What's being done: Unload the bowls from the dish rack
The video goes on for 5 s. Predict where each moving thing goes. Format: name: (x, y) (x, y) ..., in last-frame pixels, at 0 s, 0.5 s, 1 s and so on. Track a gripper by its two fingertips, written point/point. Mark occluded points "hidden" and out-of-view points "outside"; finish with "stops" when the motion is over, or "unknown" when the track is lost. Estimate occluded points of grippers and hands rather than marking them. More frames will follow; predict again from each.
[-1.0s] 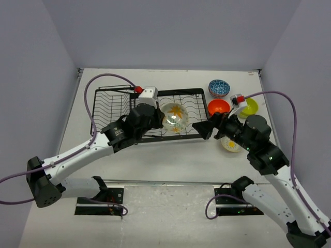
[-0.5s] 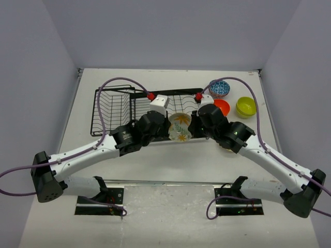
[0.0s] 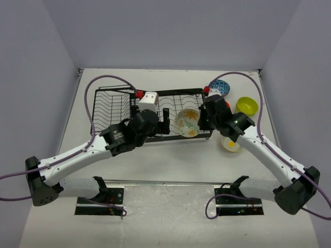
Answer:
white bowl with orange flower and green leaves: (188, 122) (231, 127) (232, 132) (232, 135) (229, 138) (229, 134) (229, 133) (228, 134) (227, 137) (229, 142) (229, 142)
robot's left gripper: (148, 118)/(168, 120) (106, 126)/(128, 125) (97, 133)/(118, 131) (96, 133)/(117, 131) (96, 133)/(116, 131) (96, 133)/(117, 131) (96, 133)/(117, 131) (96, 133)/(116, 131) (96, 133)/(116, 132) (97, 133)/(117, 132) (93, 134)/(114, 131)
robot's right gripper: (200, 122)/(200, 122) (239, 134)/(239, 134) (239, 142)/(239, 142) (237, 144)/(237, 144) (234, 147)/(234, 147) (234, 141)/(235, 142) (234, 142)/(235, 142) (233, 143)/(233, 143) (232, 144)/(233, 145) (227, 137)/(239, 149) (236, 125)/(249, 137)

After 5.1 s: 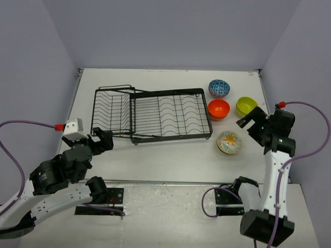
robot's left gripper: (91, 136)/(111, 131) (90, 130)/(112, 124) (70, 135)/(90, 126) (87, 129)/(109, 122) (79, 131)/(99, 122) (78, 129)/(98, 120) stops
robot's right gripper: (238, 122)/(252, 134) (242, 114)/(263, 119) (240, 130)/(261, 132) (240, 133)/(262, 134) (240, 135)/(262, 136) (241, 133)/(263, 135) (244, 133)/(266, 135) (246, 134)/(269, 136) stops

